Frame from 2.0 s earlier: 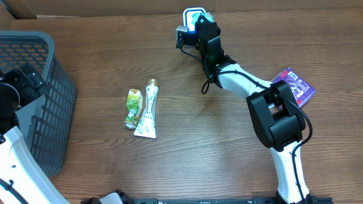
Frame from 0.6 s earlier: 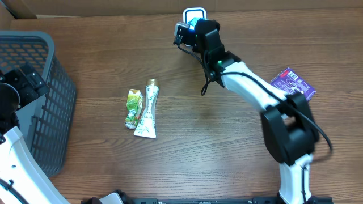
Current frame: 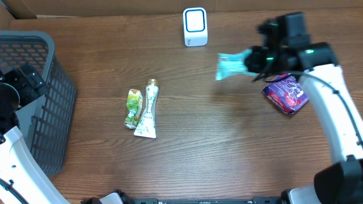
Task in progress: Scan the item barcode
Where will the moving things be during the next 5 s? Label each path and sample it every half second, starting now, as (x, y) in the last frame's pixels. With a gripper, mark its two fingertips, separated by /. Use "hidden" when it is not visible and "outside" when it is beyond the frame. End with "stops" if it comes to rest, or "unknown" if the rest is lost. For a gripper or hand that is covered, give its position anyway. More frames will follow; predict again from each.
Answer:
teal wipes packet: (234, 65) (285, 78) (291, 84) stops
white tube with gold cap: (149, 110) (149, 110) (149, 110) (149, 110) (149, 110) (149, 110) (155, 109) (162, 109) stops
robot's right gripper: (245, 64)/(245, 64) (296, 83)/(296, 83) (301, 90)/(305, 97) (289, 66)/(302, 79) (191, 73)/(207, 73) (148, 101)/(162, 97) (154, 106)/(168, 102) (177, 107)/(192, 105) (172, 99)/(192, 97) (157, 106)/(178, 101) (158, 105)/(174, 102)

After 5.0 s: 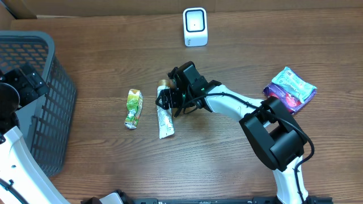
white tube with gold cap: (165, 109) (165, 111) (165, 112) (165, 113) (173, 111) (201, 100) (207, 68) (206, 45) (207, 19) stops
robot's right gripper: (158, 105)/(174, 102) (164, 106)/(166, 105) (175, 110)/(181, 110) (166, 120)/(173, 121) (173, 119)/(174, 119) (202, 111)/(203, 111) (208, 82)/(208, 81) (209, 61)/(210, 61) (210, 31)/(210, 30) (221, 20)/(222, 20) (216, 20)/(216, 19)

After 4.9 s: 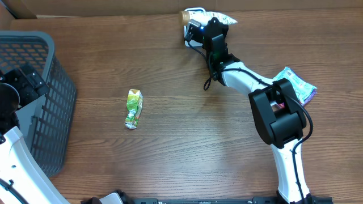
purple packet: (289, 91) (289, 91) (289, 91) (289, 91) (289, 91) (289, 91) (289, 91) (294, 92) (311, 93) stops
white tube with gold cap: (209, 19) (210, 22) (210, 18) (209, 20) (208, 38) (208, 66) (236, 89) (266, 96) (283, 93) stops
robot's right gripper: (216, 21)/(216, 20) (218, 23)/(218, 22) (219, 20)/(219, 20) (217, 20)/(217, 20) (222, 28)/(223, 27) (210, 72)/(210, 71) (240, 99)/(240, 99) (270, 102)/(270, 102) (270, 99)/(293, 96) (225, 54)/(244, 53) (153, 82)/(175, 78)

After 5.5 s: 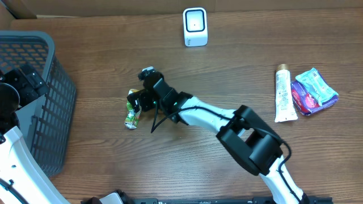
green and yellow pouch: (133, 109) (141, 109) (148, 109) (155, 109) (156, 109) (159, 108) (163, 110) (169, 121) (171, 126) (171, 126) (179, 110)
robot's right gripper: (130, 100)/(152, 90) (133, 99)/(143, 93) (144, 95)/(146, 94) (172, 103)/(172, 103) (150, 99)/(172, 91) (157, 109)/(173, 102) (169, 108)/(172, 107) (180, 121)/(189, 114) (177, 112)/(184, 106) (162, 133)/(162, 133) (184, 108)/(184, 108)

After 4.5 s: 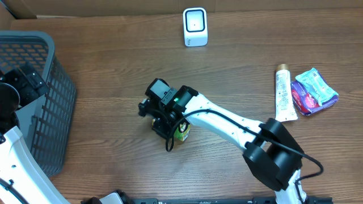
green and yellow pouch: (171, 126) (179, 110) (179, 110) (179, 111) (178, 115) (180, 113) (185, 108) (185, 107) (185, 106) (175, 114) (172, 123)
robot's right gripper: (162, 133)/(162, 133) (184, 108)/(184, 108) (175, 117)/(188, 98) (179, 121)/(190, 98) (181, 115)/(186, 104) (175, 123)/(181, 116) (186, 110)/(199, 103) (184, 97)/(201, 85) (183, 116)/(191, 103) (184, 113)/(185, 112) (168, 128)/(176, 123)

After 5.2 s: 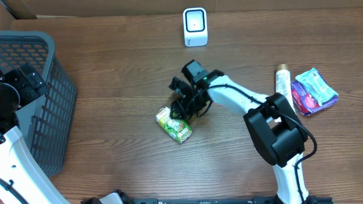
green and yellow pouch: (174, 125) (172, 126) (171, 127) (168, 131) (175, 113) (179, 80) (192, 41) (192, 48) (193, 26) (197, 5) hidden
robot's right gripper: (172, 121)/(182, 115) (172, 116)/(186, 102) (166, 127)/(174, 118) (168, 125)/(168, 125) (175, 110)/(175, 110) (181, 74)/(181, 74) (194, 32)/(194, 32) (195, 42)/(195, 42) (195, 19)/(195, 19) (196, 5)/(196, 5) (194, 14)/(194, 14)

